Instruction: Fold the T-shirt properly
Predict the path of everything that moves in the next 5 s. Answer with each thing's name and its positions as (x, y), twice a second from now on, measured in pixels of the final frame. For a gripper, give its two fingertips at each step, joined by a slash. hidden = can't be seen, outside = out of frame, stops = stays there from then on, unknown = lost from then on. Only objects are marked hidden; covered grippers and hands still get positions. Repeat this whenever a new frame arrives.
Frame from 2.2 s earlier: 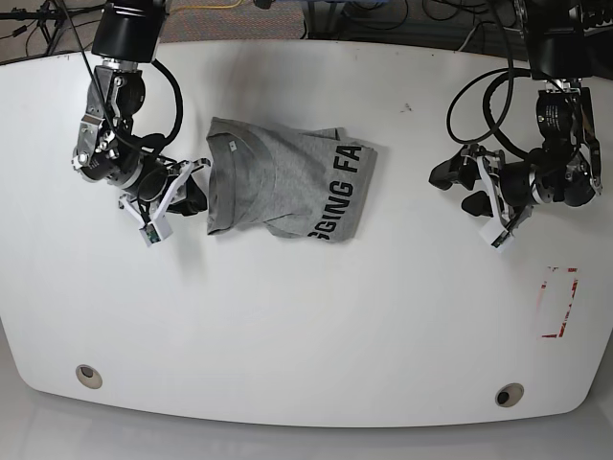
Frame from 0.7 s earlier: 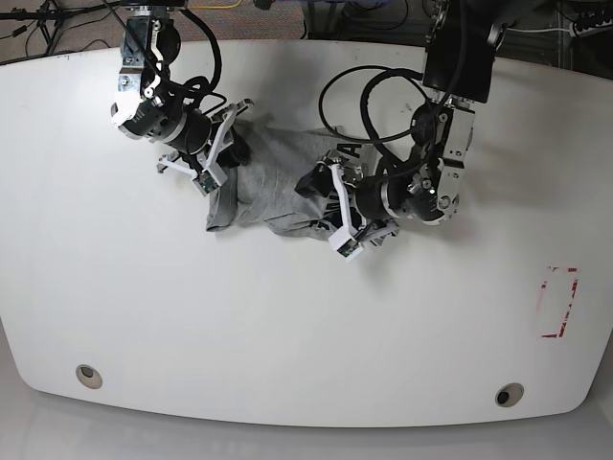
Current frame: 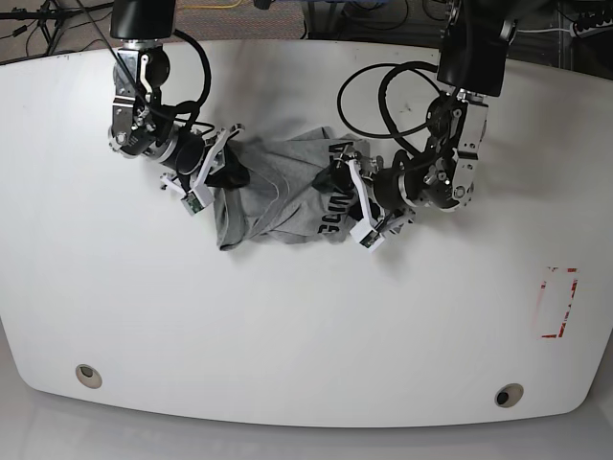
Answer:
grey T-shirt with black lettering: (289, 189) (292, 193) (285, 196) (285, 196) (284, 195) (286, 191) (300, 185) (312, 186) (319, 188) (319, 188) (322, 193)
robot's left gripper: (348, 214)/(318, 190) (360, 192)/(328, 170) (373, 262)/(337, 235) (369, 271)/(335, 251) (346, 252)/(315, 233) (342, 216)/(311, 196) (361, 195)/(329, 174) (410, 234)/(375, 211) (383, 261)/(345, 231) (312, 250)/(270, 224) (331, 208)/(293, 186)
robot's right gripper: (241, 183)/(235, 186) (241, 211)/(236, 216) (253, 221)/(247, 227) (263, 167)/(257, 172) (261, 152)/(255, 156) (242, 186)/(237, 189) (253, 193)/(247, 198) (236, 199)/(230, 204) (220, 200)/(213, 204) (188, 200)/(181, 204) (178, 196)/(171, 200)

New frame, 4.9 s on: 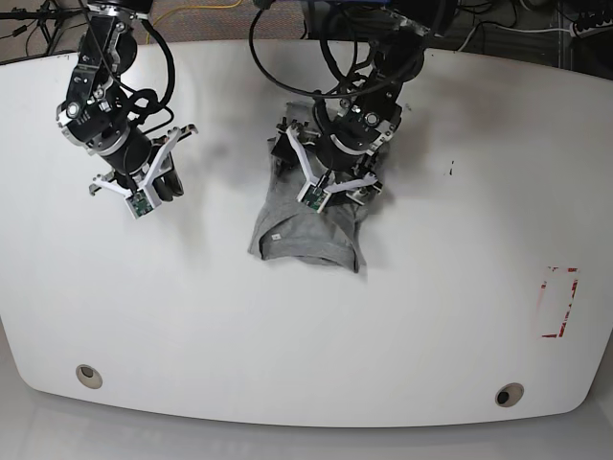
grey T-shirt with black lettering: (319, 188) (334, 213) (464, 222) (567, 197) (588, 184) (590, 177) (592, 169) stops
robot's left gripper: (327, 212)/(288, 190) (363, 225)/(325, 207) (487, 235)/(450, 220) (579, 203)/(544, 190) (602, 191)/(569, 174) (574, 237)/(540, 212) (516, 216)/(473, 196) (464, 62)/(420, 48) outside outside outside
robot's right gripper: (179, 197)/(171, 200) (177, 196)/(170, 199) (178, 194)/(171, 198) (184, 192)/(177, 195) (190, 188)/(183, 191) (188, 196)/(180, 200) (180, 169)/(172, 172) (182, 78)/(175, 80) (186, 3)/(180, 4) outside outside

